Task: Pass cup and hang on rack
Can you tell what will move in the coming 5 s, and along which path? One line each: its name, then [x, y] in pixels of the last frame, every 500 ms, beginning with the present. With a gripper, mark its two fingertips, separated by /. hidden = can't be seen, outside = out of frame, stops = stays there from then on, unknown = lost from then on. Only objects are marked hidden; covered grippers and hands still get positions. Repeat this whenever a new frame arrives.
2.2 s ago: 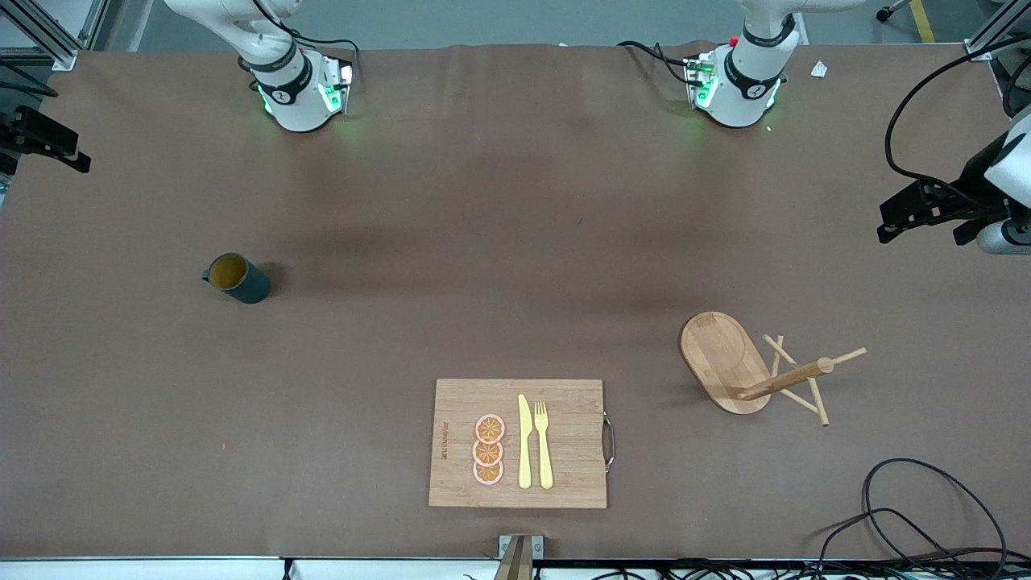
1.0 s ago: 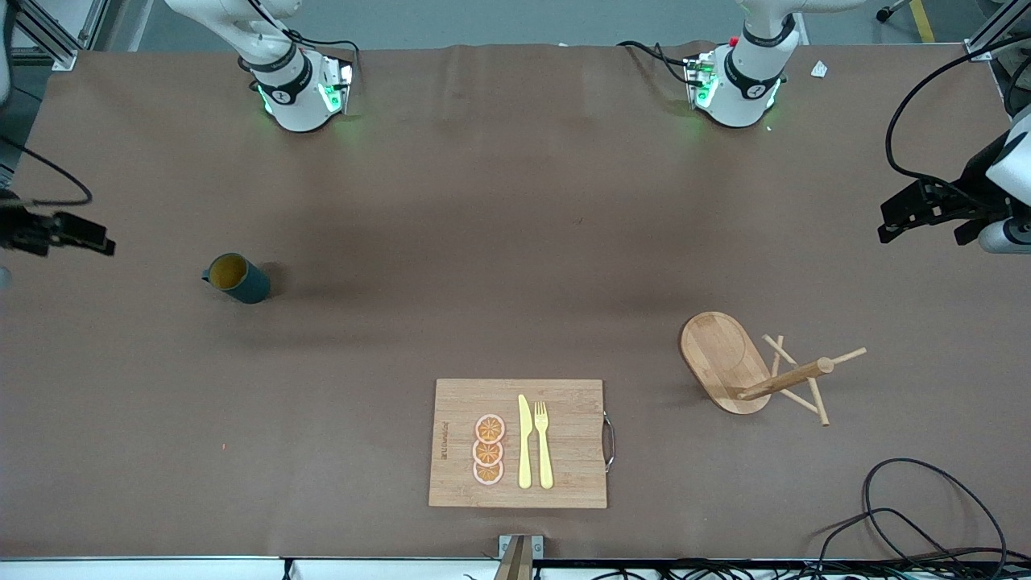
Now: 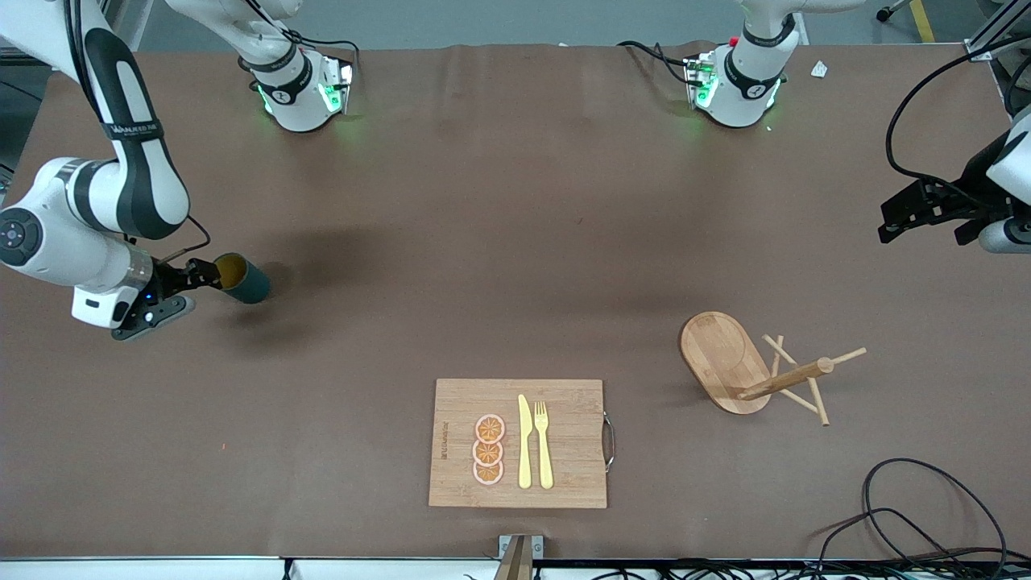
dark teal mug: [237, 277] [237, 277] [242, 277] [255, 275] [349, 274] [442, 282] [508, 292] [527, 291] stops
robot's left gripper: [885, 237]/[955, 239] [885, 237]/[955, 239] [885, 237]/[955, 239] [884, 238]/[955, 239] [884, 238]/[955, 239] [884, 239]/[954, 240] [882, 239]/[953, 240] [872, 237]/[942, 240] [857, 232]/[924, 235] [791, 237]/[853, 227] [709, 229]/[766, 211]
robot's right gripper: [173, 306]/[215, 285] [189, 297]/[224, 273] [214, 288]/[222, 282] [231, 286]/[232, 285] [316, 280]/[318, 279] [436, 274]/[438, 274] [492, 290]/[494, 290] [511, 284]/[513, 285] [511, 283]/[526, 286] [493, 285]/[537, 291] [370, 305]/[421, 301]

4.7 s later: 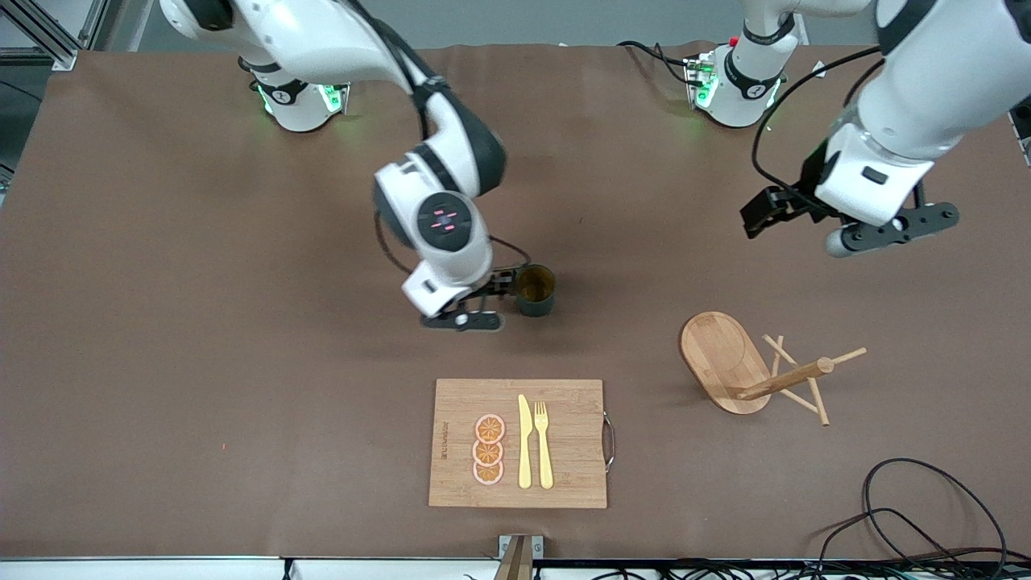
dark teal mug: [533, 288] [533, 288] [533, 288] [533, 288] [533, 288] [533, 288] [533, 288] [533, 288] [532, 294] [533, 301] [543, 308]
robot's left gripper: [751, 232]/[811, 218] [661, 232]/[716, 209] [551, 237]/[599, 209] [510, 251]/[549, 223] [498, 264]/[531, 238] [504, 279]/[536, 254] [507, 285]/[538, 262] [515, 285]/[534, 271] [520, 285]/[527, 280] [514, 293]/[521, 287] [510, 286]/[518, 279]
robot's right gripper: [452, 293]/[499, 294] [291, 300]/[343, 296] [143, 276]/[202, 280] [78, 271]/[138, 273] [56, 265]/[118, 268] [62, 266]/[124, 268] [44, 245]/[109, 247] [26, 208]/[93, 213] [21, 192]/[88, 197] [12, 175]/[80, 181] [10, 169]/[78, 174]

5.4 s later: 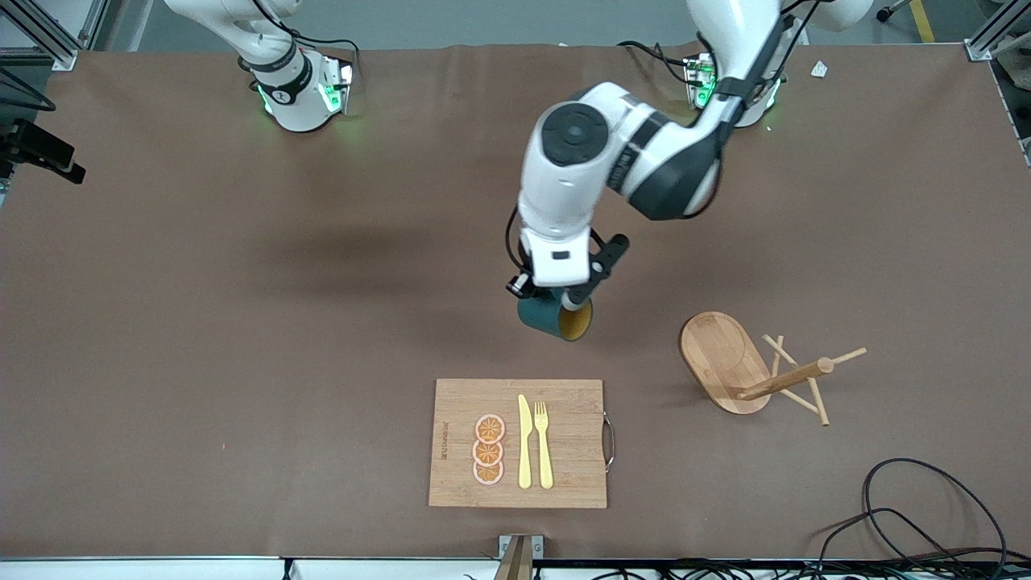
dark teal mug: [554, 313] [580, 319] [616, 319] [669, 311] [722, 302] [752, 300] [762, 307] [766, 319] [763, 335] [760, 350] [761, 348]
robot's left gripper: [529, 292]/[536, 284] [558, 304]/[564, 294] [603, 307]/[608, 296] [660, 289]/[666, 280] [724, 281]/[729, 273] [758, 280]/[762, 273] [773, 288]/[776, 281] [785, 298]/[786, 292] [791, 305]/[791, 300] [796, 316]/[795, 299] [834, 319]/[832, 288]

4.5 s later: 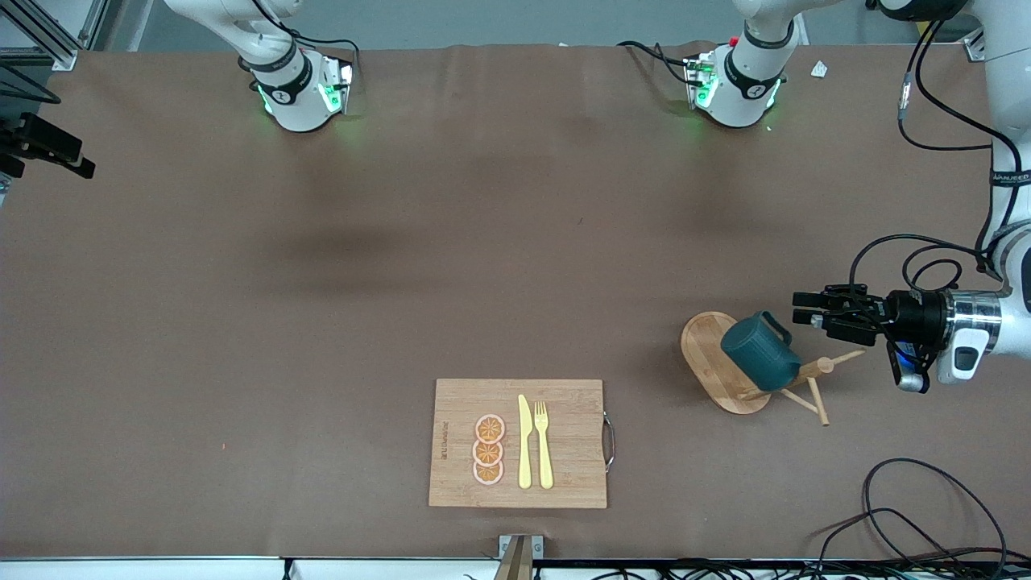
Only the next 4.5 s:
robot's left gripper: [795, 315]/[794, 299] [832, 321]/[830, 290] [863, 280]/[876, 252] [834, 251]/[875, 234] [841, 233]/[907, 231] [824, 230]/[893, 231] [825, 226]/[894, 225] [845, 228]/[914, 226] [854, 228]/[923, 225] [854, 226]/[924, 224]

